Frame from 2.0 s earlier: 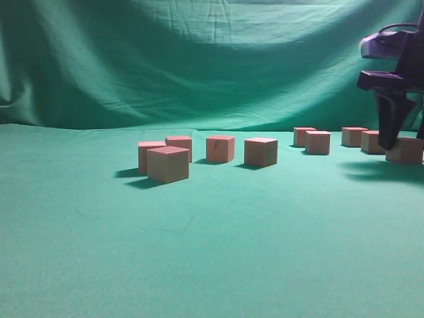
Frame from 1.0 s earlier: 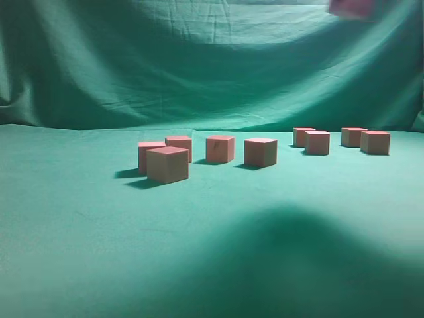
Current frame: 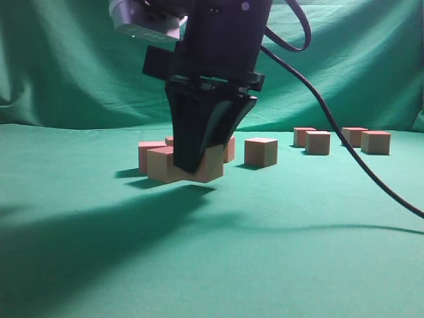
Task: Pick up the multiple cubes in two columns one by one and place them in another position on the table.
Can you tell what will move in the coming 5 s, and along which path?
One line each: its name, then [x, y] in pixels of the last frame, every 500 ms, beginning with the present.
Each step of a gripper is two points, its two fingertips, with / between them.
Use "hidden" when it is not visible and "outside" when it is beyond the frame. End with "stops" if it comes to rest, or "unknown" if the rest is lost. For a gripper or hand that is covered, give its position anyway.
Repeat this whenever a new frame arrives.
pink cube: [202, 164] [202, 160] [206, 170] stops
pink cube: [317, 142] [317, 142] [317, 142] [317, 142] [317, 142] [317, 142] [319, 142] [321, 142] [324, 125] hidden hidden
black robot gripper: [186, 170]/[213, 161] [187, 166]/[213, 158] [193, 180]/[217, 170] [197, 128]/[239, 117] [270, 75]/[321, 66] [345, 22]/[406, 15] [334, 67]/[381, 63] [320, 117]/[352, 114] [313, 125]/[338, 124] outside outside

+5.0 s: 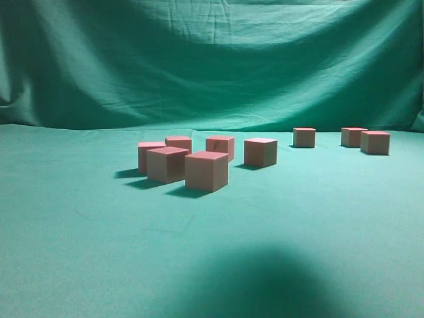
pink cube: hidden [304, 53] [299, 95] [274, 138] [251, 170] [249, 179] stops
black robot gripper: outside [287, 45]/[333, 54] [282, 91]/[325, 94] [257, 136]/[299, 137] [235, 170]/[276, 169] [232, 177]/[276, 176] [235, 144]/[299, 139] [265, 72]/[331, 59] [354, 44]/[391, 34] [387, 84]/[421, 81] [365, 132]/[414, 132]

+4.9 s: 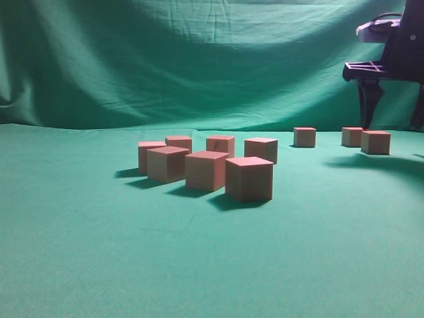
pink cube: [375, 142] [375, 138] [374, 119] hidden hidden hidden [279, 82] [255, 156] [250, 189] [250, 199] [250, 199]
black robot gripper: [366, 129]/[416, 130] [360, 138]/[402, 138] [360, 123]/[388, 121] outside outside outside [267, 91]/[295, 83] [238, 166]/[274, 156] [231, 200]/[270, 187] [223, 214]/[279, 201] [229, 106]/[290, 114]

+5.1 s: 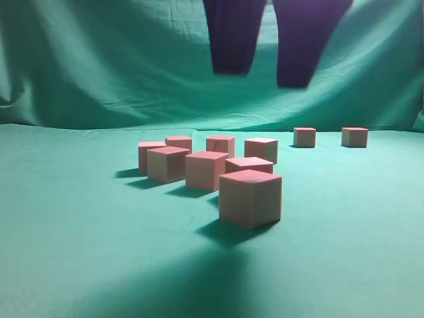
pink cube: [304, 137] [304, 137] [304, 137] [304, 137] [306, 137] [308, 95] hidden hidden [227, 9] [193, 99] [174, 158]
black robot gripper: [231, 74]/[293, 87] outside [316, 62]/[366, 56] [284, 129]/[327, 124] [291, 137]/[319, 134] [296, 96]/[319, 93] outside outside outside outside [142, 151]/[183, 137]

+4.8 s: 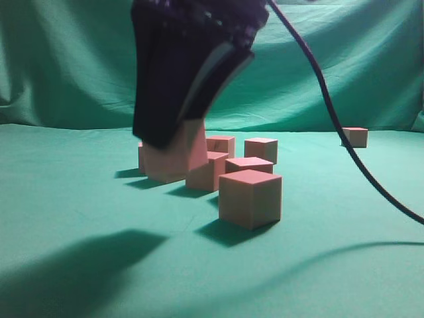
pink cube: [175, 146] [173, 170] [171, 195] [171, 201] stops
pink cube: [354, 137] [354, 137] [354, 137] [354, 137] [354, 137] [354, 137] [354, 137] [355, 114] hidden hidden [86, 125]
black robot gripper: [152, 144]/[188, 133] [131, 159]/[178, 141] [110, 173]/[167, 150] outside outside [330, 72]/[375, 70] [331, 128]/[372, 126] [341, 119]/[369, 117] outside outside [58, 140]/[119, 136]

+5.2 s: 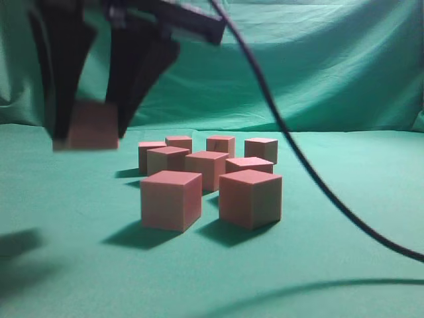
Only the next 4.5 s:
pink cube: [86, 125] [105, 172] [106, 189] [107, 193] stops
black robot gripper: [58, 140]/[119, 136] [79, 187]/[134, 178] [68, 197]/[135, 185] [29, 178]/[140, 158] outside outside outside outside outside outside

